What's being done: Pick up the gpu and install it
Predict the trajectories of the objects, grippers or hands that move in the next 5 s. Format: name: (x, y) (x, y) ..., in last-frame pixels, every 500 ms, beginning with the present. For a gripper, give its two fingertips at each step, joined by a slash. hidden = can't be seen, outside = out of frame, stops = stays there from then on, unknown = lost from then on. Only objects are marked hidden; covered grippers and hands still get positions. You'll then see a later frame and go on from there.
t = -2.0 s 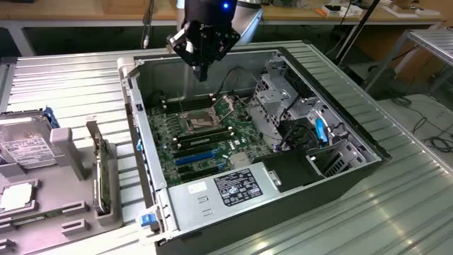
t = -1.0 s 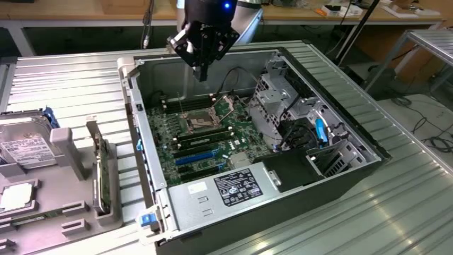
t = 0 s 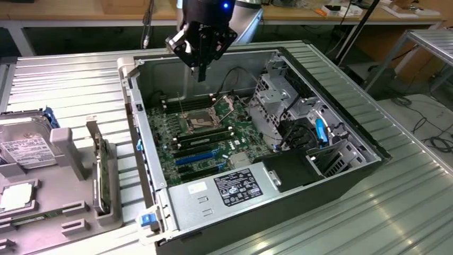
gripper: (200, 77)/(199, 77) (196, 78)/(196, 78) (190, 79)/(190, 79) (185, 79)/(185, 79) (181, 80)/(181, 80) (178, 80)/(178, 80) (176, 81)/(176, 81) (174, 81)/(174, 81) (171, 81)/(170, 81) (168, 82)/(168, 82) (165, 82)/(165, 82)

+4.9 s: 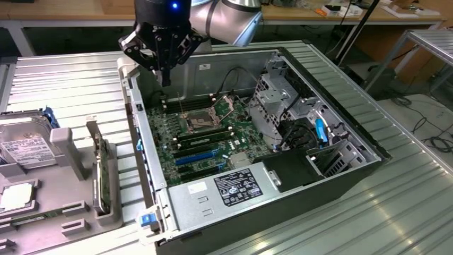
gripper: (166, 82)/(165, 82) (163, 82)/(163, 82) (160, 83)/(159, 83) (156, 83)/(155, 83) (151, 84)/(151, 84) (148, 84)/(148, 84) (145, 84)/(145, 84) (141, 85)/(141, 85) (138, 85)/(138, 85) (133, 86)/(132, 86) (129, 86)/(129, 86)

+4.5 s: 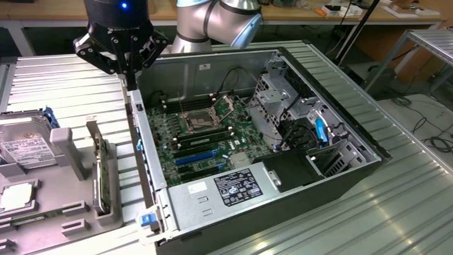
gripper: (133, 86)/(132, 86) (129, 86)/(129, 86) (124, 87)/(124, 87) (121, 87)/(120, 88) (117, 88)/(116, 88) (112, 89)/(112, 89) (107, 89)/(106, 89) (102, 90)/(101, 90) (95, 91)/(95, 91) stops

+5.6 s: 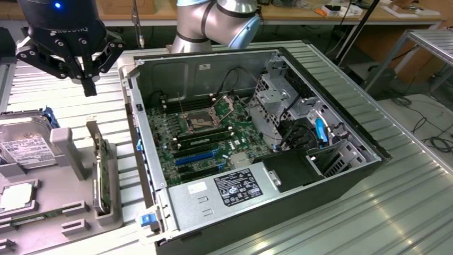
gripper: (92, 91)/(92, 91) (92, 91)/(92, 91) (93, 93)/(92, 93) (93, 97)/(93, 97) (93, 101)/(93, 101) (93, 104)/(92, 104) (93, 107)/(93, 107) (93, 110)/(93, 110) (93, 112)/(92, 112) (92, 114)/(92, 114) (92, 117)/(92, 117)

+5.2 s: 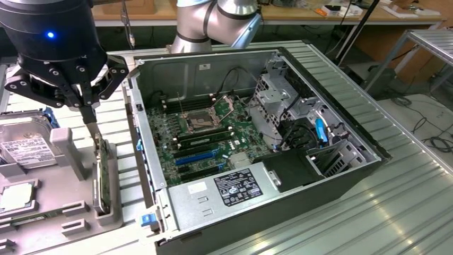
gripper: (92, 118)/(92, 118) (92, 118)/(92, 118) (96, 117)/(88, 119) (105, 114)/(78, 120) stops

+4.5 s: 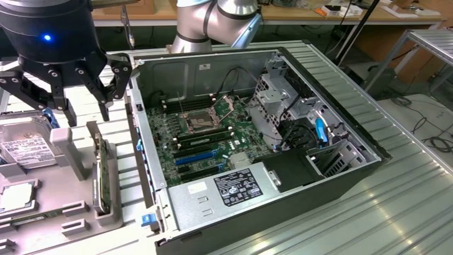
gripper: (106, 116)/(77, 121) (107, 117)/(78, 122) (108, 120)/(79, 125) (108, 123)/(80, 129) (108, 125)/(80, 131) (106, 127)/(78, 132) (100, 129)/(71, 134) (94, 131)/(65, 136) (89, 132)/(60, 138) stops

